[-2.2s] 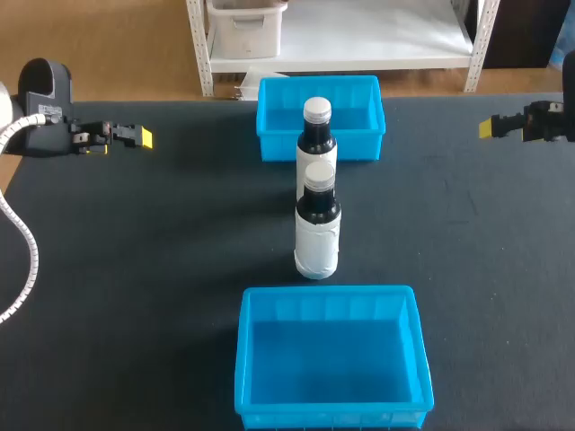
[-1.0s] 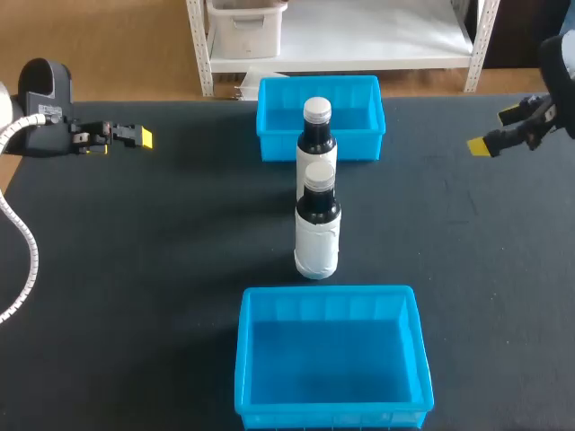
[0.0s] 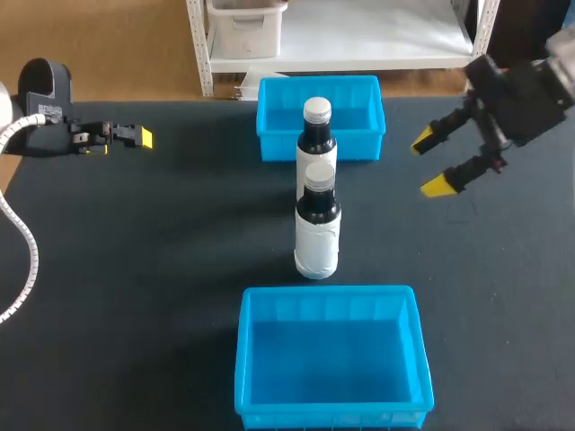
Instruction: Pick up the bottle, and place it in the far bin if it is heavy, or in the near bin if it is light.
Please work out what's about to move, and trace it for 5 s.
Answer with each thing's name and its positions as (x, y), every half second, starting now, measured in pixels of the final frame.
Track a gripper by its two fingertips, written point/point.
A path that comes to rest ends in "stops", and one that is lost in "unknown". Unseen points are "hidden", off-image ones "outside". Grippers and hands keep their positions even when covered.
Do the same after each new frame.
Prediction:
robot's right gripper: (425, 190)/(416, 152) (382, 195)/(374, 158) (347, 213)/(342, 174) (325, 215)/(321, 179) (315, 218)/(311, 182) (309, 220)/(306, 183) (308, 219)/(305, 186) (310, 209)/(308, 189) (310, 208)/(308, 190) (310, 208)/(309, 190) (312, 203)/(310, 186)

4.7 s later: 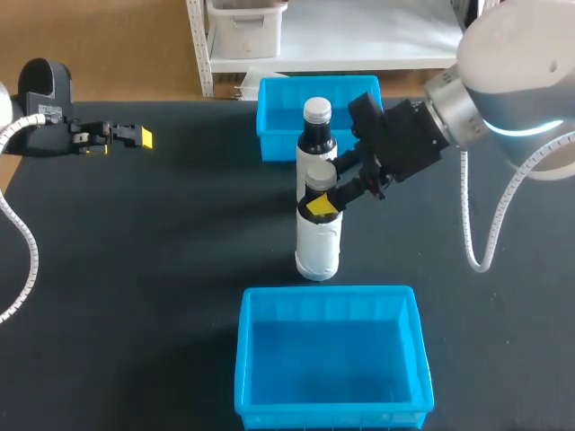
dark bottle with white label and cap: (320, 222) (323, 212) (336, 189) (368, 169) (400, 151) (423, 133) (424, 97) (389, 75) (356, 57) (334, 62) (312, 66)
robot's right gripper: (311, 208)/(309, 190) (313, 195)/(312, 177) (328, 174)/(326, 154) (359, 154)/(358, 133) (393, 134)/(393, 114) (418, 119)/(418, 99) (420, 75)/(421, 56) (385, 44)/(386, 26) (344, 40)/(344, 24) (317, 41)/(317, 26) (301, 51)/(302, 35)

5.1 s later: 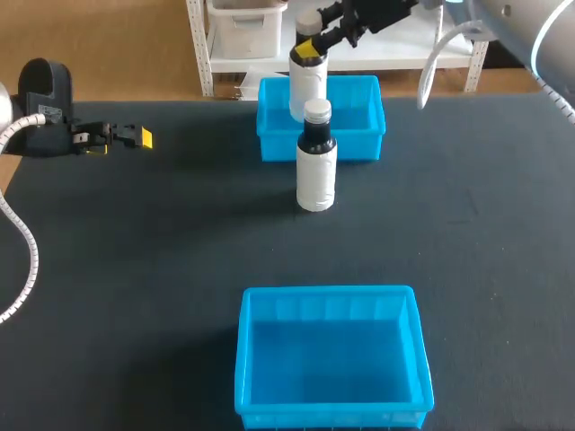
dark bottle with white label and cap: (308, 67) (294, 72) (293, 77) (292, 82) stops
robot's right gripper: (298, 51)/(299, 36) (285, 57)/(287, 41) (282, 66)/(285, 51) (280, 70)/(286, 56) (279, 71)/(287, 54) (295, 67)/(310, 37) (367, 69)/(372, 43) (417, 66)/(416, 44) (419, 94)/(412, 73) (376, 127)/(371, 102) (347, 137)/(349, 106)

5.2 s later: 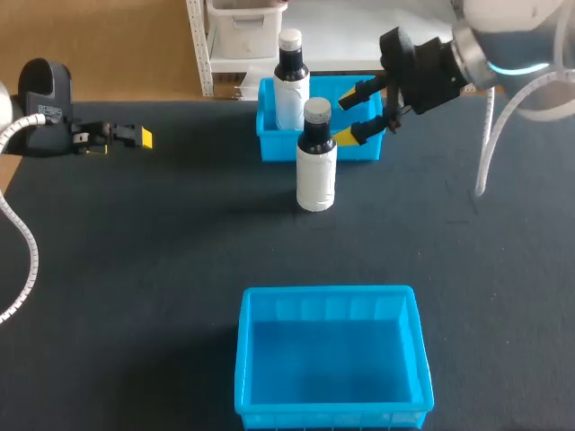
dark bottle with white label and cap: (316, 155) (316, 155) (316, 155) (316, 155) (317, 155) (317, 155) (317, 155) (316, 154) (319, 145) (333, 133) (366, 126)
robot's right gripper: (336, 140)/(340, 107) (319, 145)/(321, 112) (309, 145)/(310, 113) (307, 140)/(308, 118) (306, 142)/(306, 123) (306, 140)/(306, 125) (306, 140)/(306, 125) (304, 139)/(304, 124) (305, 129)/(305, 113) (320, 115)/(319, 99) (352, 105)/(352, 89)

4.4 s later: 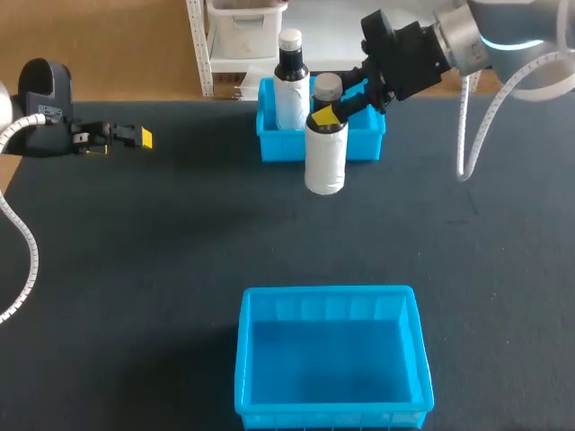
dark bottle with white label and cap: (326, 135) (359, 127) (391, 119) (418, 105) (426, 75) (413, 48) (387, 35) (363, 40) (351, 53) (348, 65) (344, 77)
robot's right gripper: (315, 118)/(315, 101) (345, 107)/(344, 90) (381, 102)/(382, 86) (409, 88)/(410, 71) (419, 58)/(420, 42) (405, 29)/(406, 13) (379, 17)/(380, 2) (353, 23)/(354, 8) (339, 36)/(341, 20) (334, 50)/(337, 35) (332, 63)/(335, 50)

